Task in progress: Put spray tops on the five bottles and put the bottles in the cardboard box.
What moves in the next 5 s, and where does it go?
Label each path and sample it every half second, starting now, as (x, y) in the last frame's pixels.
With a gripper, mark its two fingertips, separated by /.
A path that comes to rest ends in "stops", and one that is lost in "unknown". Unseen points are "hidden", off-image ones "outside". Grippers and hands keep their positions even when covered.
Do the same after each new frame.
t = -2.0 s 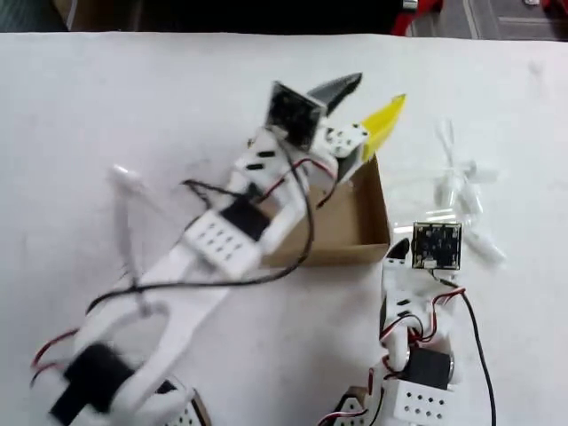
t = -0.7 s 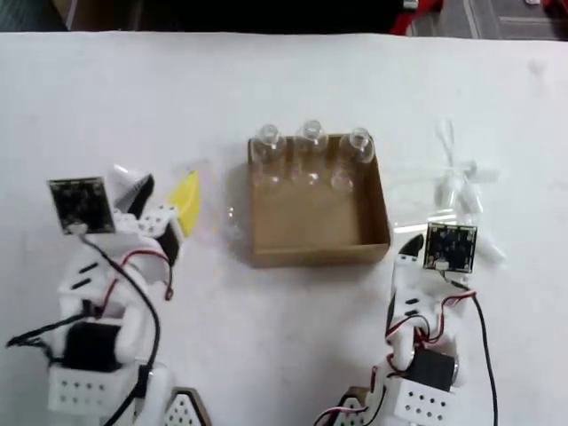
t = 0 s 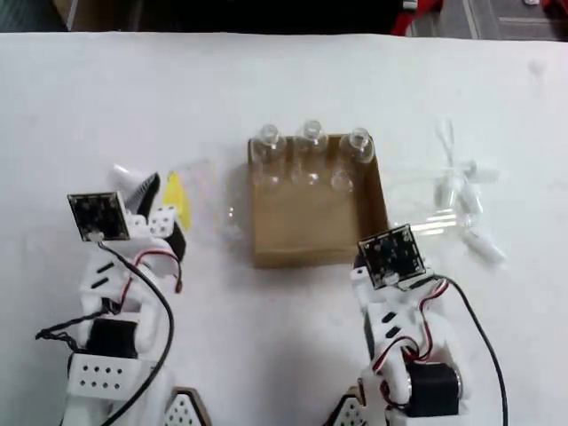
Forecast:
left gripper: (157, 172)/(173, 171) (169, 183)/(184, 183) (171, 177)/(186, 176) (172, 172)/(187, 171) stops
right gripper: (363, 243)/(371, 241) (343, 216)/(351, 213) (347, 208)/(355, 206) (349, 200)/(357, 197) (348, 187)/(356, 185) (348, 177)/(356, 174) (353, 177)/(361, 174) (355, 192)/(363, 189) (353, 220)/(361, 218) (347, 259)/(355, 256) (349, 297)/(357, 294)

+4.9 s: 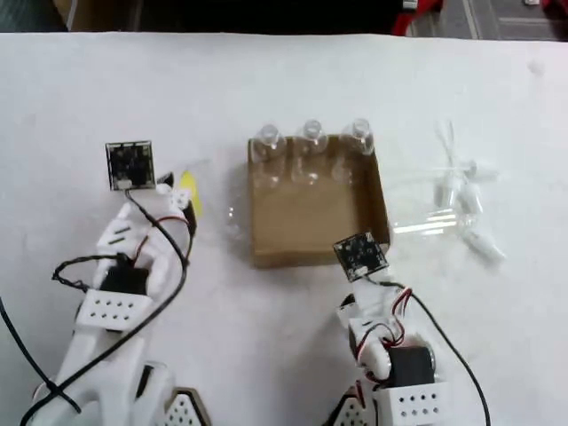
left gripper: (171, 172)/(186, 171) (171, 172)/(186, 171) (171, 172)/(186, 171) (171, 172)/(186, 171) (171, 172)/(186, 170) (171, 172)/(186, 170) (171, 172)/(186, 170) (170, 166)/(186, 165) (169, 165)/(184, 165) (112, 152)/(130, 148) (103, 174)/(119, 165)
right gripper: (349, 296)/(357, 294) (350, 297)/(358, 295) (350, 297)/(358, 295) (350, 297)/(358, 295) (350, 297)/(358, 295) (332, 219)/(340, 217) (313, 206)/(320, 203) (351, 209)/(359, 208) (350, 212)/(358, 210) (355, 206)/(363, 204) (354, 205)/(362, 203)

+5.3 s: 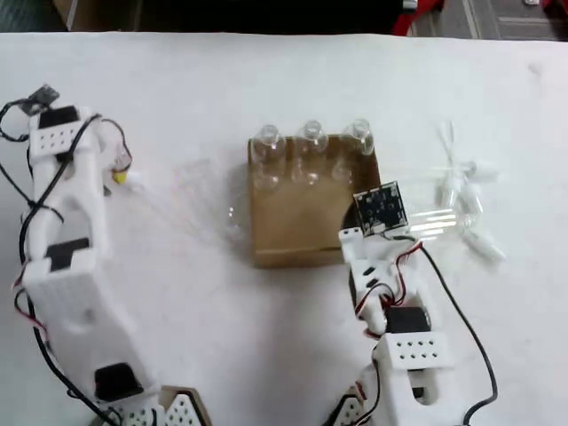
white spray top: (136, 186) (136, 186) (136, 186) (136, 186) (136, 188) hidden hidden (155, 32) (156, 81) (189, 84) (237, 55)
left gripper: (106, 193)/(120, 181) (106, 170)/(128, 153) (106, 183)/(138, 162) (112, 186)/(138, 167) (117, 174)/(132, 161) (110, 123)/(124, 112) (124, 38)/(143, 31) (150, 18)/(178, 18) (147, 70)/(177, 70) (182, 69)/(210, 72) (231, 32)/(258, 36)

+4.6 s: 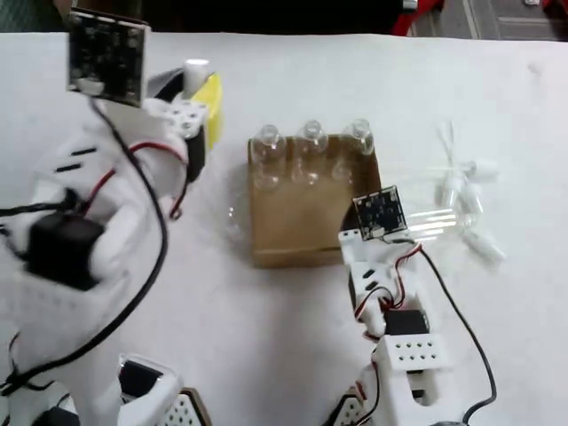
white spray top: (195, 85) (248, 47) (265, 43) (275, 36) (271, 34) (265, 31) (262, 19) (263, 20) (268, 38) (270, 60) (270, 84)
left gripper: (189, 68)/(217, 73) (241, 23)/(268, 27) (261, 22)/(285, 25) (270, 16)/(293, 18) (266, 16)/(289, 18) (260, 15)/(283, 17) (256, 3)/(280, 3) (258, 4)/(281, 6) (264, 26)/(286, 28) (265, 50)/(287, 51) (264, 71)/(286, 71)

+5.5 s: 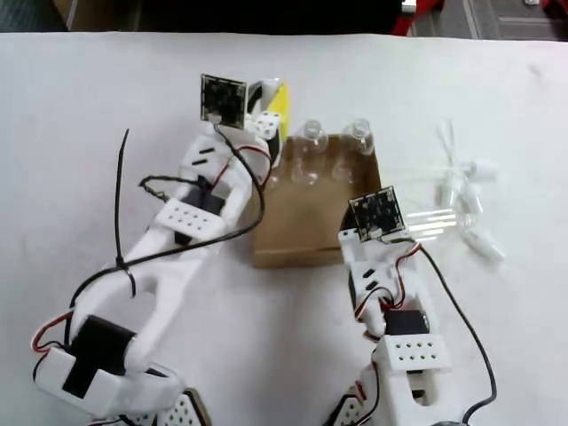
white spray top: (269, 96) (266, 107) (269, 115) (270, 123) (269, 129) stops
clear plastic bottle: hidden hidden hidden hidden (211, 200) (211, 200) (211, 200) (211, 200) (211, 200) (211, 200) (206, 212)
left gripper: (264, 83)/(285, 83) (261, 96)/(282, 96) (263, 102)/(290, 104) (261, 103)/(294, 107) (241, 83)/(289, 90) (133, 126)/(183, 124) (142, 171)/(178, 197) (118, 146)/(151, 171) (131, 145)/(163, 161) (177, 148)/(212, 158) (167, 170)/(200, 185)

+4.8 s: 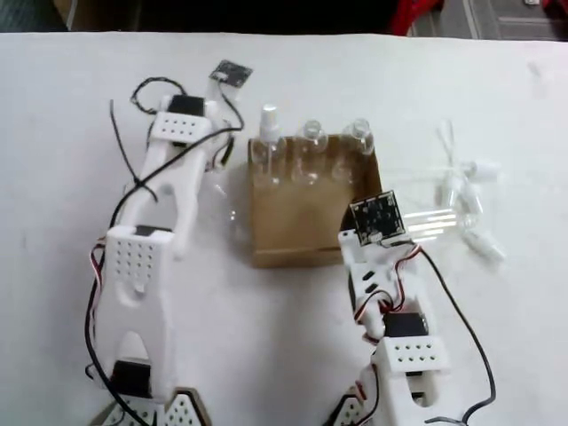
clear plastic bottle: (210, 201) (200, 229) (198, 219) (197, 215) (197, 215) (197, 215) (195, 215) (191, 217) stops
left gripper: (186, 157)/(222, 168) (138, 190)/(167, 212) (138, 181)/(164, 211) (164, 181)/(185, 219) (201, 183)/(217, 223) (219, 188)/(236, 227) (213, 190)/(228, 230) (203, 192)/(215, 233) (193, 194)/(202, 236) (193, 199)/(200, 239) (191, 204)/(194, 232)

